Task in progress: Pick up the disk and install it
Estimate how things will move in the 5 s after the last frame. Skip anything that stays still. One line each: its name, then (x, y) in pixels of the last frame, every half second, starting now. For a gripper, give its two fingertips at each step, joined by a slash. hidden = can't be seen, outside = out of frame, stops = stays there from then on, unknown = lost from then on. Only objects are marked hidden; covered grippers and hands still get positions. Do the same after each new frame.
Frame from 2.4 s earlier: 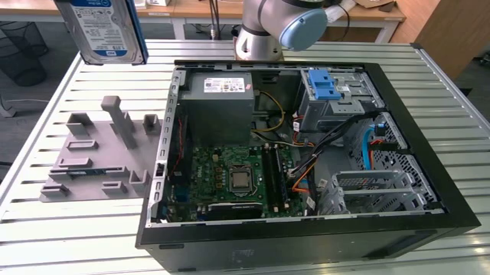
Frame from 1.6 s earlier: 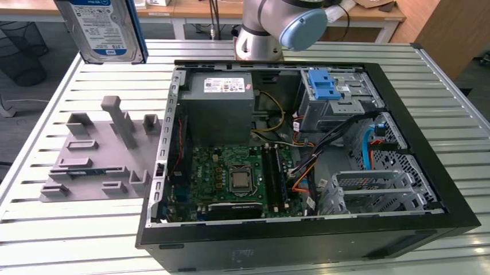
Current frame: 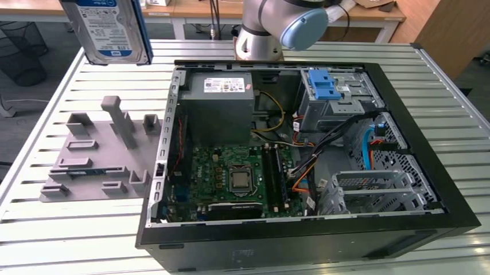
hard disk in blue caddy: (106, 25) (107, 26) (109, 26) (111, 27) (113, 27) (113, 28) (114, 28) (115, 28) (116, 28) stops

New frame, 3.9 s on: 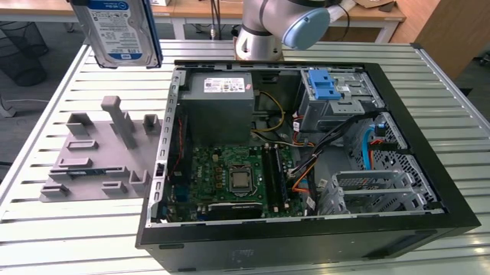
hard disk in blue caddy: (116, 28) (117, 29) (119, 29) (120, 29) (122, 29) (123, 29) (124, 29) (125, 29) stops
robot gripper: (80, 5)/(84, 2) (82, 5)/(86, 2) (83, 5)/(88, 2) (85, 5)/(90, 2) (87, 5)/(91, 2) (88, 5)/(93, 2) (89, 5)/(94, 2) (91, 5)/(95, 2) stops

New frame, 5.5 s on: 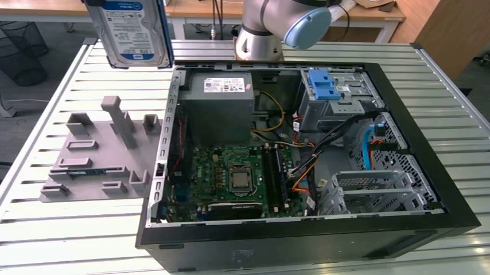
hard disk in blue caddy: (129, 29) (131, 29) (132, 29) (134, 29) (136, 29) (139, 29) (142, 29) stops
robot gripper: (96, 5)/(100, 2) (97, 5)/(102, 2) (99, 5)/(103, 2) (101, 5)/(105, 2) (103, 5)/(108, 2) (107, 5)/(111, 2) (109, 5)/(113, 2) stops

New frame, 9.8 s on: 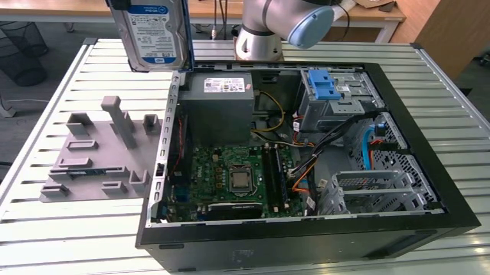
hard disk in blue caddy: (152, 32) (153, 32) (154, 32) (155, 33) (156, 33) (158, 33) (160, 33) (162, 33) stops
robot gripper: (121, 9)/(125, 5) (122, 9)/(125, 5) (123, 9)/(127, 5) (125, 9)/(129, 5) (126, 9)/(130, 5) (127, 9)/(131, 5) (130, 9)/(133, 5) (132, 9)/(136, 5) stops

